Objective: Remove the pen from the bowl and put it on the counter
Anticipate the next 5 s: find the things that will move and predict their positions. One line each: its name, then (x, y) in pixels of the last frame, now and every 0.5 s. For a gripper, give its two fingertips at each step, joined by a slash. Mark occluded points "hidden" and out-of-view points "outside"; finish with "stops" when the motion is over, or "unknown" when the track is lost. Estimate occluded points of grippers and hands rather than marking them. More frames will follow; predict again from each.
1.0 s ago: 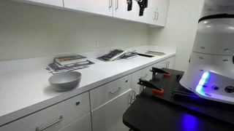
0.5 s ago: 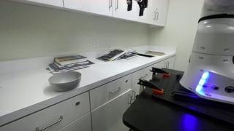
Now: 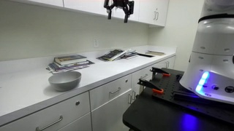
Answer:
black pen: hidden hidden hidden hidden hidden hidden (65, 82) (62, 79) (61, 67) (81, 58) (93, 63)
gripper: (125, 23)/(110, 19) (102, 40)/(86, 38) (90, 55)/(75, 53) (82, 70)/(68, 69) (73, 80)/(61, 77) (68, 85)/(61, 83) (65, 85)/(64, 85) (61, 81)/(60, 81) (58, 70)/(57, 69) (81, 59)/(80, 59) (92, 63)/(91, 63)

